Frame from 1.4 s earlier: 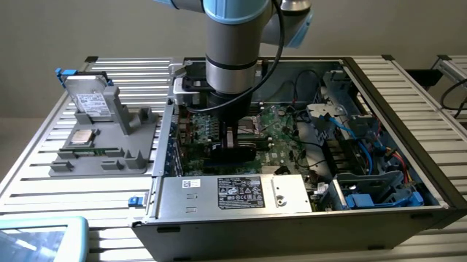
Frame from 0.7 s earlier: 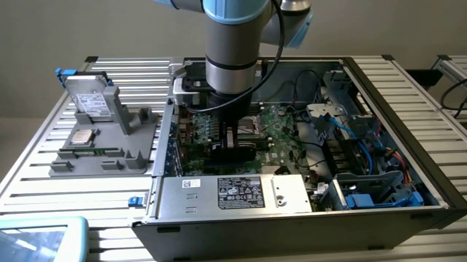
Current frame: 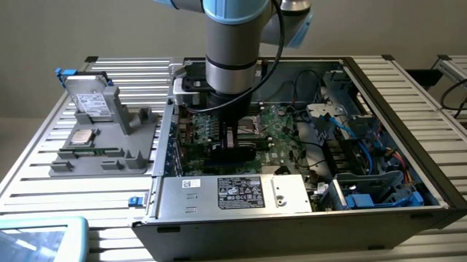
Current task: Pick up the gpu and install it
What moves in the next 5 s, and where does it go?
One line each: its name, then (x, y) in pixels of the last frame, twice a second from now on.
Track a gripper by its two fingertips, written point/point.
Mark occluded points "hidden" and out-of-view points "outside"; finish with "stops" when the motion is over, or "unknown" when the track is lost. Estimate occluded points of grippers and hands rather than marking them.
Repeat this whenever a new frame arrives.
gripper: (224, 148)/(225, 154) (224, 148)/(225, 154) (224, 148)/(225, 155) (223, 148)/(224, 155) (223, 148)/(224, 155) (223, 149)/(224, 155) (223, 149)/(224, 155) (223, 146)/(224, 157) (223, 144)/(224, 157) (223, 139)/(224, 152) (223, 133)/(224, 146)

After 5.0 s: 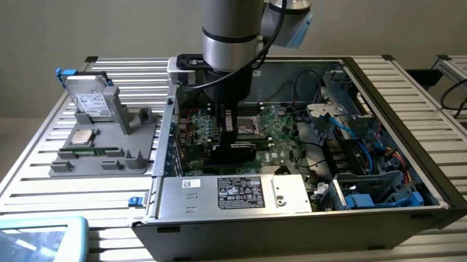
gripper: (223, 133)/(224, 146) (223, 128)/(225, 142) (223, 128)/(225, 142) (223, 128)/(225, 142) (223, 128)/(225, 142) (223, 132)/(224, 138) (224, 135)/(224, 135) (220, 136)/(220, 136) (218, 137)/(218, 137) stops

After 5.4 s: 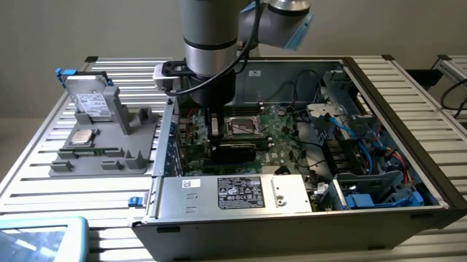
gripper: (215, 141)/(215, 141) (215, 143)/(215, 143) (214, 141)/(214, 142) (218, 137)/(218, 137) (226, 137)/(226, 137) (229, 139)/(229, 139) (229, 141)/(229, 141) (228, 142)/(228, 142) (228, 144)/(228, 145) (227, 142)/(227, 143) (226, 136)/(226, 137)

